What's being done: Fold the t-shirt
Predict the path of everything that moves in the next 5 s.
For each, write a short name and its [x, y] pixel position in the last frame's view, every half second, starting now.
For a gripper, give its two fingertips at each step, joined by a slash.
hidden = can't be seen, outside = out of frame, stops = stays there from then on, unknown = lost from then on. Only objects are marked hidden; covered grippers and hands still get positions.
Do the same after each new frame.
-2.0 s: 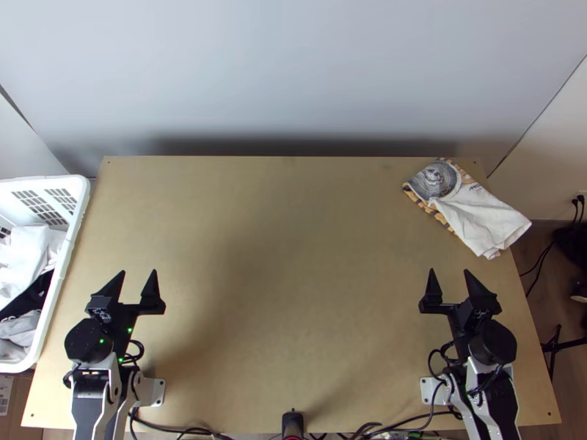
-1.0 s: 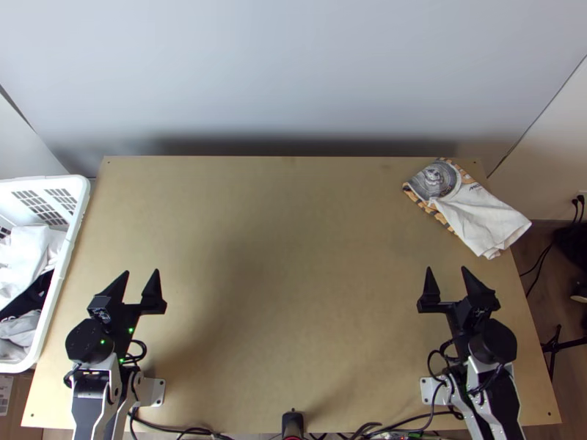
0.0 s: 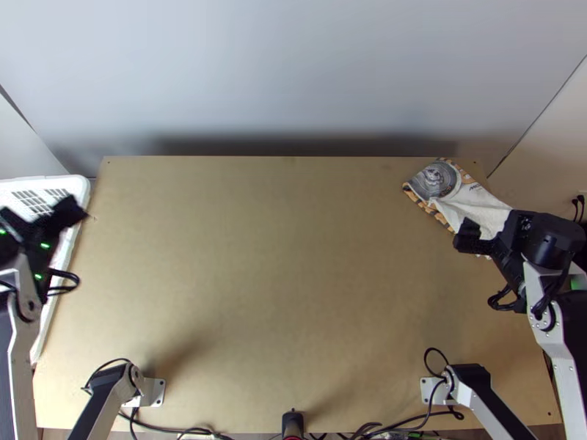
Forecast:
black printed t-shirt: hidden [20, 298] [20, 298] [20, 298] [20, 298] [20, 298] [20, 298] [19, 294] [16, 268] [13, 236] [19, 213]
robot's left gripper: [49, 218]/[79, 196] outside outside outside/[0, 312] outside/[23, 293] [17, 299]/[45, 288] [25, 304]/[52, 292] [12, 305]/[36, 294] [31, 297]/[31, 297] outside outside
robot's right gripper: [460, 217]/[504, 220] [441, 233]/[483, 231] [431, 249]/[471, 241] [429, 260]/[467, 252] [431, 264]/[469, 256] [435, 266]/[474, 260] [440, 268]/[479, 264] [439, 270]/[478, 266] [440, 270]/[479, 266] [437, 269]/[475, 265] [434, 270]/[472, 265]

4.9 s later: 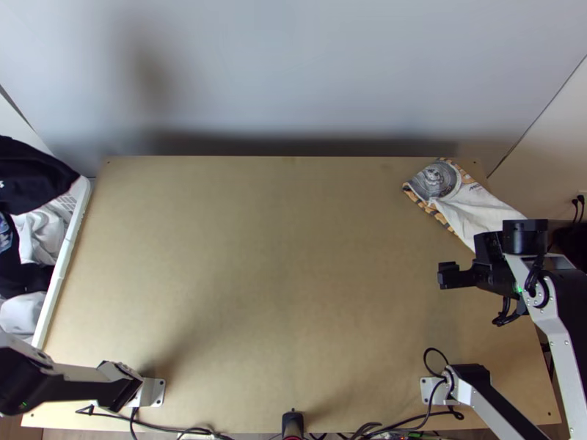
black printed t-shirt: [20, 203] [16, 249] [13, 320] [124, 278] [235, 235] [280, 224] stops
robot's left gripper: outside outside outside [136, 113]/[136, 113] [336, 229]/[336, 229] [363, 265]/[378, 291] [264, 188]/[287, 205] [199, 180]/[224, 196] [180, 178]/[207, 194] [168, 183]/[197, 197] [163, 185]/[192, 199]
robot's right gripper: [435, 269]/[473, 265] [430, 269]/[467, 263] [425, 270]/[462, 264] [425, 264]/[462, 259] [423, 259]/[459, 254] [422, 254]/[458, 249] [390, 255]/[422, 244] [331, 229]/[358, 210] [297, 213]/[320, 196] [293, 201]/[315, 187] [302, 209]/[319, 200]

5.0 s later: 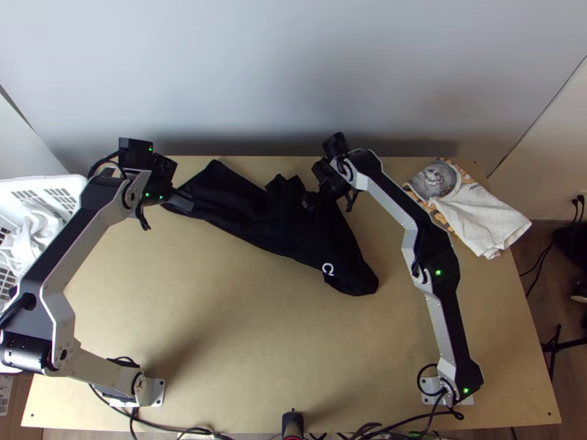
black printed t-shirt: [280, 227] [281, 227] [282, 226] [282, 225] [283, 223] [284, 222] [286, 221] stops
robot's left gripper: [163, 185]/[192, 199] [152, 191]/[181, 200] [163, 197]/[188, 198] [167, 195]/[191, 196] [160, 190]/[184, 192] [161, 188]/[184, 191] [156, 185]/[181, 188] [164, 199]/[188, 202] [170, 213]/[193, 216] [161, 212]/[184, 215] [167, 211]/[188, 212]
robot's right gripper: [302, 209]/[319, 200] [311, 206]/[312, 206] [316, 191]/[316, 191] [318, 191]/[318, 191] [317, 193]/[317, 193] [320, 193]/[320, 193] [336, 186]/[336, 186] [344, 187]/[345, 187] stops

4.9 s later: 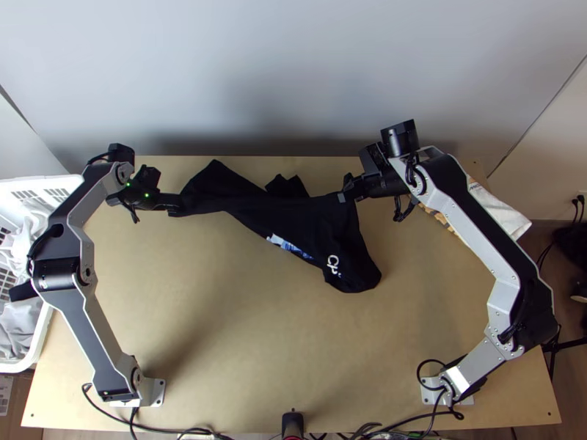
black printed t-shirt: [291, 221] [291, 221] [292, 219] [292, 203] [266, 160] [269, 173] [278, 201] [287, 230] [293, 262] [290, 293] [295, 271]
robot's left gripper: [165, 211]/[187, 212] [170, 212]/[189, 212] [177, 206]/[177, 206] [153, 135]/[153, 135] [85, 82]/[85, 82] [14, 150]/[14, 150] [128, 112]/[128, 112] [55, 107]/[55, 107] outside outside [57, 153]/[57, 153]
robot's right gripper: [341, 189]/[341, 189] [342, 188]/[342, 188] [345, 186]/[345, 186] [366, 157]/[367, 157] [461, 95]/[461, 95] [540, 152]/[540, 152] [427, 102]/[427, 102] [538, 102]/[538, 102] outside outside [559, 134]/[559, 134]

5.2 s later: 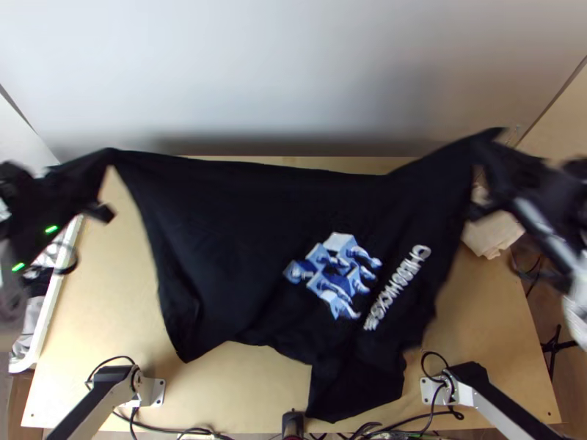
black printed t-shirt: [298, 264] [299, 271] [298, 268] [296, 258] [295, 257] [294, 258] [294, 261] [294, 267] [294, 273] [294, 280] [294, 283]
robot's left gripper: [116, 150]/[116, 150] [183, 158]/[183, 158] [187, 148]/[187, 148] [192, 143]/[192, 143] [198, 143]/[198, 143] [200, 150]/[200, 150] [197, 156]/[197, 156] [197, 178]/[197, 178] [192, 193]/[192, 193] [191, 206]/[191, 206] [190, 224]/[190, 224]
robot's right gripper: [471, 135]/[471, 135] [401, 158]/[401, 158] [393, 156]/[393, 156] [387, 147]/[387, 147] [377, 150]/[377, 150] [376, 155]/[376, 155] [384, 156]/[384, 156] [384, 176]/[384, 176] [379, 206]/[379, 206] [377, 246]/[377, 246] [368, 276]/[368, 276]

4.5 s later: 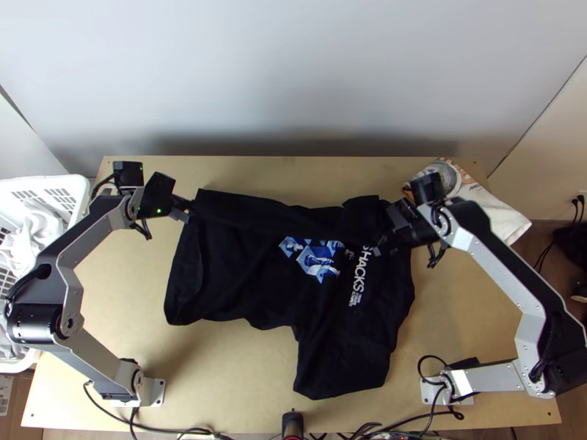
robot's left gripper: [191, 206]/[191, 206] [190, 224]/[190, 224] [181, 233]/[195, 243] [170, 225]/[190, 243] [165, 285]/[179, 308] [164, 313]/[173, 342] [178, 311]/[185, 331] [188, 319]/[188, 319] stops
robot's right gripper: [377, 246]/[377, 246] [368, 276]/[368, 276] [357, 291]/[359, 289] [360, 288]/[384, 267] [371, 339]/[395, 321] [368, 366]/[388, 342] [368, 368]/[387, 344] [377, 369]/[402, 352] [360, 368]/[388, 356] [360, 369]/[388, 358] [359, 379]/[382, 360]

